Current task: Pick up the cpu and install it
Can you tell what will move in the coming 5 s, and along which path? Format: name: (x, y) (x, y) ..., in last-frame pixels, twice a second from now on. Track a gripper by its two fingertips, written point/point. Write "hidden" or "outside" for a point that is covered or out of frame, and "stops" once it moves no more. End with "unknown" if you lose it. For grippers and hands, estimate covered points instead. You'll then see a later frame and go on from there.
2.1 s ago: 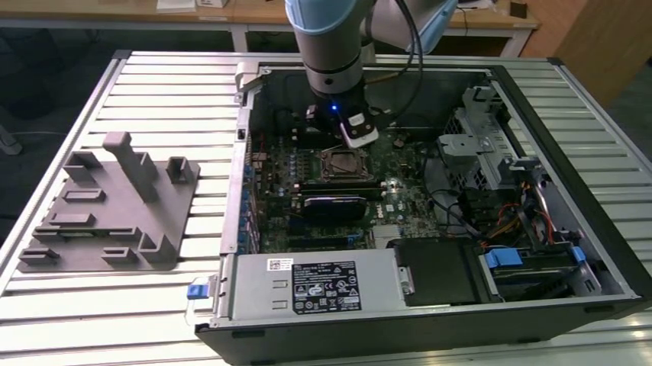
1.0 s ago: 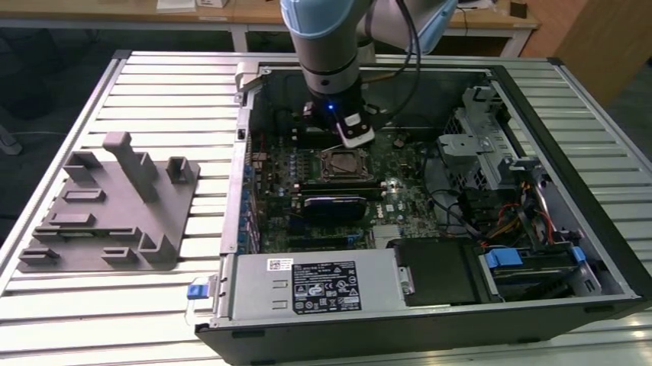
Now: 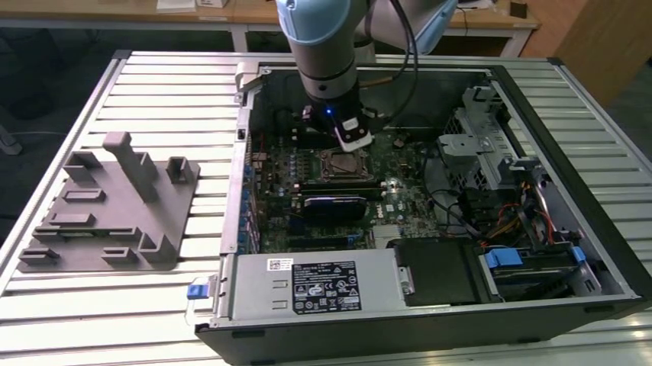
gripper: (344, 141)/(343, 141) (344, 143)/(344, 143) (344, 146)/(343, 146) (344, 148)/(343, 148) (344, 145)/(344, 145) (344, 142)/(344, 142) (344, 137)/(344, 137) (344, 135)/(343, 135) (344, 135)/(343, 135) (344, 131)/(344, 131) (345, 127)/(344, 127)

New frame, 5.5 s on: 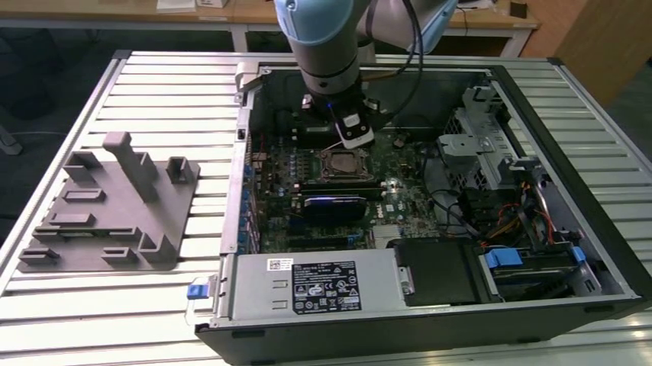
gripper: (345, 129)/(345, 129) (346, 130)/(346, 130) (347, 132)/(347, 132) (347, 133)/(347, 133) (348, 135)/(347, 135) (348, 139)/(348, 139) stops

